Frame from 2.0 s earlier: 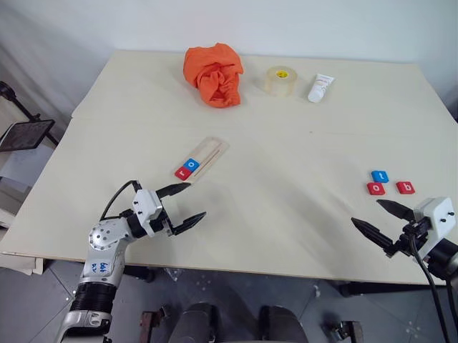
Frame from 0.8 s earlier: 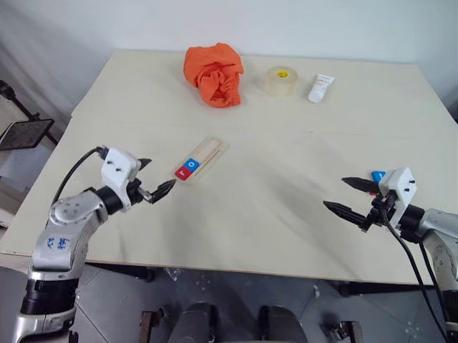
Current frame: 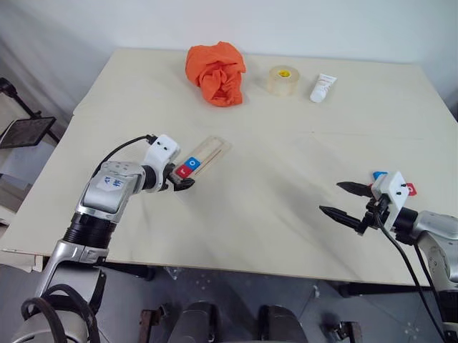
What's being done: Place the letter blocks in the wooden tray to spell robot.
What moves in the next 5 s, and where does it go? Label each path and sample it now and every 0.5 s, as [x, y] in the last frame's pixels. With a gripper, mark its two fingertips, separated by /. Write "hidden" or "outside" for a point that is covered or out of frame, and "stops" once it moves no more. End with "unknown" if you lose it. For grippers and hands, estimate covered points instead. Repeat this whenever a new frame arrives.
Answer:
wooden tray: [203, 160] [205, 161] [237, 172] [269, 182] [287, 209] [291, 212] [291, 211] [288, 210] stops
red letter r block: [184, 171] [187, 170] [214, 178] [241, 185] [259, 205] [262, 206] [262, 206] [259, 206] stops
blue letter o block: [192, 164] [195, 163] [226, 172] [256, 182] [275, 205] [278, 207] [278, 207] [275, 207] stops
left gripper: [176, 159]/[195, 181] [183, 160]/[203, 177] [213, 168]/[228, 188] [242, 175]/[253, 199] [262, 195]/[267, 221] [265, 193]/[270, 225] [254, 192]/[261, 223] [233, 196]/[238, 228] [228, 194]/[233, 227] stops
right gripper: [319, 207]/[336, 184] [321, 204]/[338, 183] [327, 212]/[345, 189] [333, 219]/[351, 196] [359, 232]/[383, 210] [369, 229]/[398, 210] [389, 203]/[425, 194] [402, 206]/[436, 201] [401, 199]/[434, 195] [394, 185]/[424, 183] [391, 183]/[417, 181]

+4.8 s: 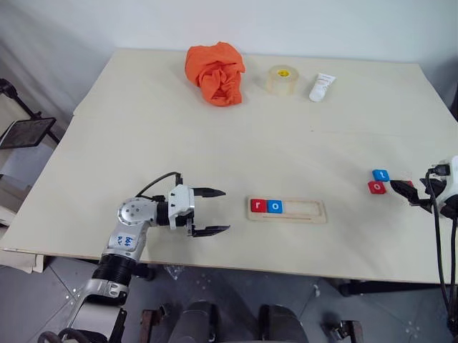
red letter b block: [406, 186] [402, 185] [390, 198] [378, 209] [373, 211] [373, 211] [369, 206] [362, 198] [356, 190] [315, 200] [294, 206]
right gripper: [390, 181]/[419, 179] [394, 185]/[414, 184] [381, 198]/[400, 198] [368, 208]/[387, 209] [361, 211]/[386, 203] [362, 217]/[380, 194] [359, 214]/[368, 189] [352, 206]/[358, 186] [345, 198]/[348, 184] [306, 207]/[307, 193] [286, 212]/[286, 198]

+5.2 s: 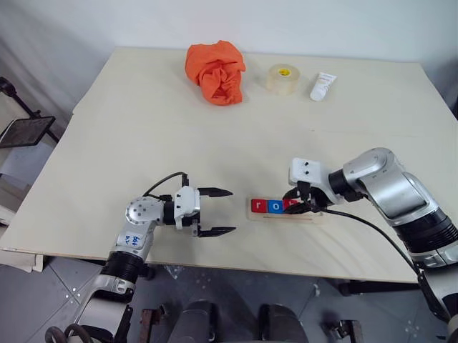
right gripper: [283, 212]/[283, 198] [282, 215]/[281, 188] [282, 221]/[283, 198] [282, 217]/[284, 205] [283, 213]/[284, 206] [286, 207]/[287, 204] [303, 211]/[304, 209] [295, 210]/[296, 208] [306, 207]/[307, 204] [340, 207]/[347, 201] [381, 216]/[404, 206]

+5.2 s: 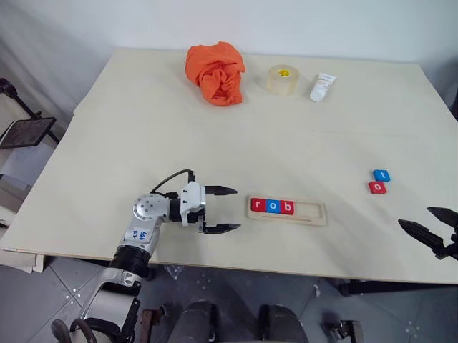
red letter o block: [377, 187] [378, 187] [377, 187] [378, 189] [376, 200] [371, 213] [369, 215] [369, 216] [356, 212] [334, 208] [313, 204]
right gripper: [398, 219]/[427, 208] [392, 216]/[420, 205] [376, 203]/[404, 195] [364, 188]/[390, 186] [365, 197]/[386, 198] [354, 207]/[381, 209] [352, 215]/[375, 208] [358, 228]/[368, 204] [349, 225]/[354, 201] [328, 219]/[333, 198] [308, 212]/[311, 196]

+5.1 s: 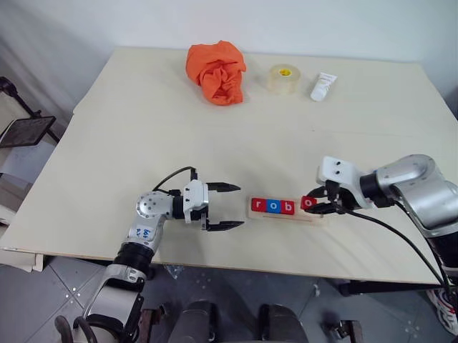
red letter o block: [308, 203] [305, 206] [304, 208] [303, 209] [301, 209] stops
blue letter t block: hidden hidden hidden hidden [379, 174] [378, 174] [376, 172] [376, 173] [383, 181] [372, 196] [362, 207]
left gripper: [241, 189]/[245, 222] [239, 191]/[243, 225] [232, 190]/[236, 225] [223, 189]/[223, 225] [218, 189]/[217, 224] [214, 190]/[214, 226] [210, 194]/[210, 230] [209, 194]/[209, 231] [210, 192]/[210, 228] stops
right gripper: [304, 211]/[307, 195] [301, 213]/[302, 198] [298, 219]/[300, 195] [314, 213]/[325, 186] [377, 213]/[404, 198] [395, 195]/[428, 187] [372, 173]/[401, 168] [366, 171]/[389, 169] [374, 179]/[393, 178] [360, 191]/[382, 193] [347, 205]/[374, 202]

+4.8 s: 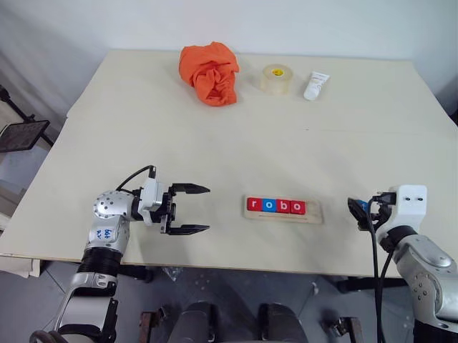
blue letter t block: [362, 207] [363, 208] [363, 208] [363, 208] [345, 206] [323, 204] [317, 208] stops
left gripper: [210, 190]/[210, 227] [210, 191]/[210, 227] [211, 197]/[210, 233] [210, 197]/[210, 234] [212, 196]/[212, 232] [214, 194]/[215, 231] [214, 194]/[216, 231] [215, 193]/[217, 230] [216, 192]/[218, 228] [216, 191]/[218, 227] [214, 186]/[218, 222]
right gripper: [348, 199]/[374, 203] [346, 214]/[376, 200] [359, 219]/[372, 194] [360, 217]/[366, 203] [344, 215]/[347, 200] [323, 212]/[323, 197] [320, 216]/[320, 199] [320, 217]/[319, 198] [320, 216]/[319, 197] [318, 208]/[319, 201] [323, 202]/[323, 195]

